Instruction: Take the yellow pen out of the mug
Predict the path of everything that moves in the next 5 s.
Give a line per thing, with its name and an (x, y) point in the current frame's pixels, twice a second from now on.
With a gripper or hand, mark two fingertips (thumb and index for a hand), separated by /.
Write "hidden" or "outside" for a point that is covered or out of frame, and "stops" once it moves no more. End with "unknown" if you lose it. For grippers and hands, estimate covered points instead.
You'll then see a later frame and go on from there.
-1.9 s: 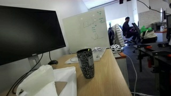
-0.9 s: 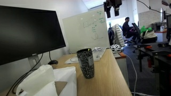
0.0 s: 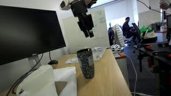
human hand: (161, 3)/(160, 6) (163, 5)/(160, 9) (163, 7)/(160, 11) (163, 8)/(160, 12) (163, 10)/(160, 13) (163, 11)/(159, 14) (163, 11)/(159, 15) (163, 10)/(159, 13) (164, 9)/(161, 13) (166, 7)/(163, 10) (167, 5)/(165, 8)
gripper: (87, 37)/(92, 37) (84, 44)/(89, 44) (83, 50)/(87, 51) (83, 50)/(86, 51) (84, 53)/(88, 54) (85, 52)/(89, 53) (85, 53)/(88, 54) (84, 54)/(85, 54) (81, 53)/(83, 53) stops

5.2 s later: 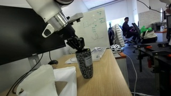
yellow pen: (88, 61) (88, 61) (88, 61) (87, 60) (87, 59) (85, 56) (84, 44) (85, 31) (88, 31) (92, 36) (93, 41)
human hand: (168, 5)/(166, 8) (168, 6)/(166, 9) (168, 5)/(166, 8) (167, 5)/(165, 8) (166, 5)/(164, 8) (165, 3)/(162, 6) outside outside outside outside (165, 9)/(163, 12)
gripper: (82, 53)/(84, 53) (84, 54)/(87, 54) (86, 54)/(88, 55) (87, 54)/(88, 54) (85, 52)/(86, 52) (82, 46)/(83, 46) (81, 33)/(82, 33) (82, 20)/(83, 20) (89, 18)/(90, 18) (96, 28)/(96, 28) (97, 33)/(98, 34)

